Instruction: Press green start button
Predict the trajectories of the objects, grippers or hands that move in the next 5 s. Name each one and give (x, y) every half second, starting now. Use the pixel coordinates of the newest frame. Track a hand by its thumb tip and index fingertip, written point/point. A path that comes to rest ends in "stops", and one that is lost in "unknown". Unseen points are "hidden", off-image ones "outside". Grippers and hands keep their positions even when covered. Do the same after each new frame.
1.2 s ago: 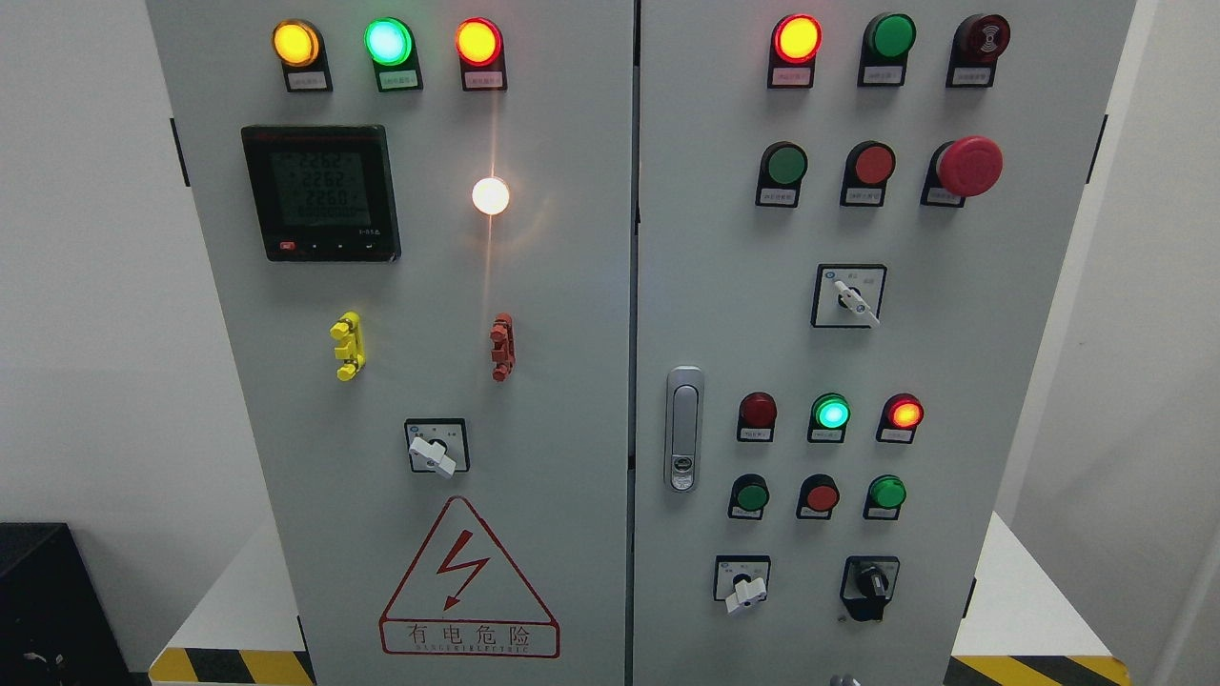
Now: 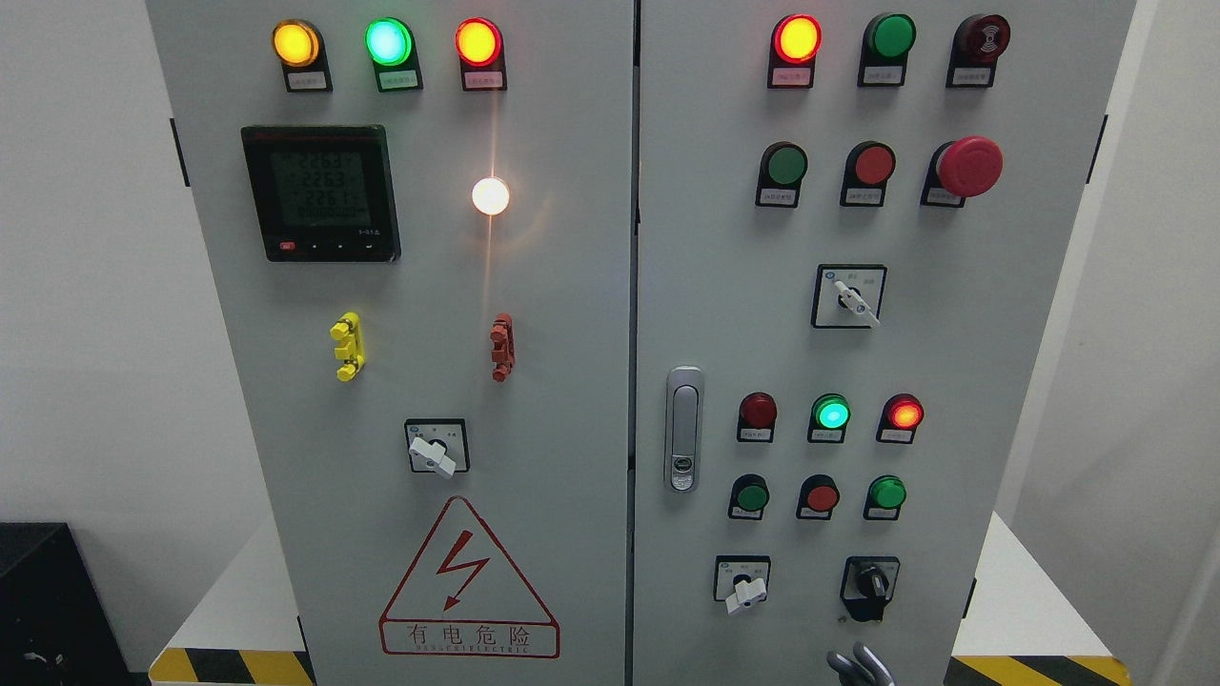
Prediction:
five-fingered robot hand: (810, 684)/(831, 657) (793, 684)/(828, 613) (774, 684)/(808, 577) (747, 684)/(783, 552) (717, 671)/(771, 534) (704, 650)/(763, 520) (701, 633)/(754, 508) (697, 620)/(749, 498) stops

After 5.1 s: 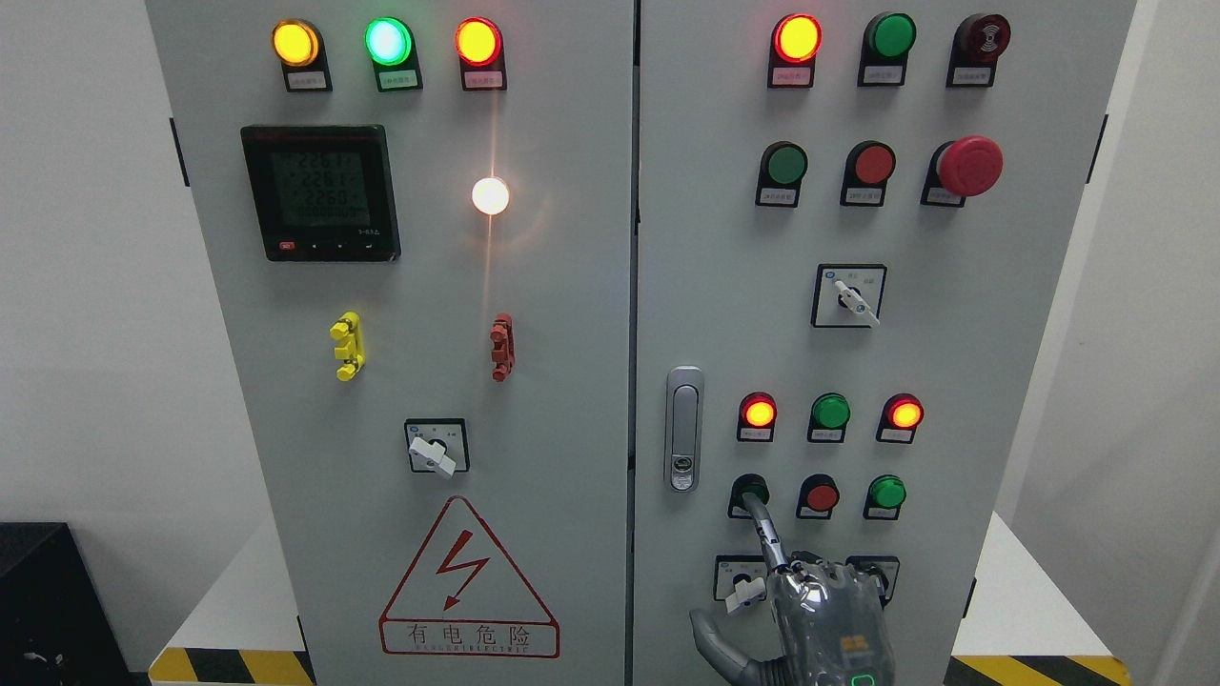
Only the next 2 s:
five-fingered robot hand: (698, 614)/(747, 495) (707, 636)/(763, 518) (730, 657)/(784, 539) (756, 678)/(807, 561) (799, 682)/(820, 561)

